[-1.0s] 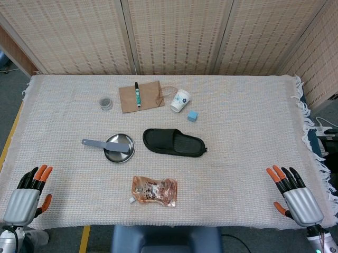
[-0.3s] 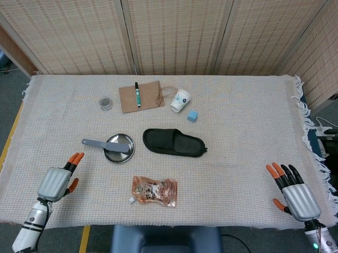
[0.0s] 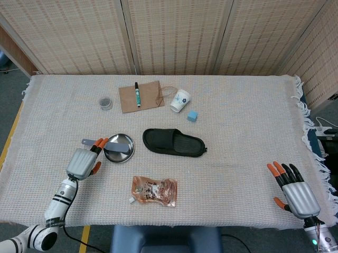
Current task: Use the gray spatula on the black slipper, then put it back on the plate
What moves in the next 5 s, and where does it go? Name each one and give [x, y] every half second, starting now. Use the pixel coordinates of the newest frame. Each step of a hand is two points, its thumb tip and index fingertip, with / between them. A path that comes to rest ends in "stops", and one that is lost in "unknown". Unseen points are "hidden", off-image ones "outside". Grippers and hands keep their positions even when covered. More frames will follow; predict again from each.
gray spatula: [106, 145] [106, 145] [106, 145] [105, 146] [104, 147] [101, 145] [102, 136] [116, 131] [135, 134] [149, 134] [150, 133]
left robot hand: [100, 162]/[108, 139] [114, 156]/[123, 137] [117, 155]/[125, 140] [116, 154]/[121, 142] [116, 153]/[119, 142] [114, 150]/[118, 139] [116, 141]/[119, 129] [129, 137]/[134, 125] [149, 141]/[153, 129] [162, 142]/[167, 130] [163, 140]/[167, 127]
right robot hand: [275, 198]/[268, 164] [277, 197]/[270, 162] [278, 197]/[271, 162] [279, 197]/[272, 162] [278, 197]/[272, 162] [266, 190]/[256, 158] [227, 169]/[211, 148] [212, 164]/[196, 147] [208, 164]/[193, 148] stops

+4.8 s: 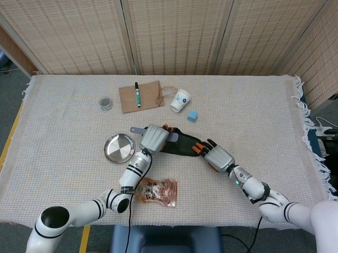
gray spatula: [154, 133] [145, 131] [152, 139] [155, 140] [149, 139] [146, 139] [149, 141] [133, 139] [109, 145] [101, 147] [105, 147]
left robot hand: [167, 141]/[172, 129] [157, 138]/[161, 125] [165, 145]/[170, 133] [170, 147]/[175, 135] [164, 145]/[169, 133] [162, 144]/[166, 133] [167, 147]/[171, 136] [152, 143]/[156, 132] [129, 149]/[134, 137] [121, 149]/[125, 137] [124, 151]/[131, 134]
right robot hand: [208, 162]/[193, 147] [209, 162]/[193, 147] [209, 162]/[194, 147] [211, 162]/[195, 147] [212, 162]/[196, 147] [213, 162]/[197, 146] [213, 162]/[197, 146] [213, 162]/[197, 146] [212, 163]/[196, 146] [216, 164]/[196, 143] [220, 163]/[199, 137]

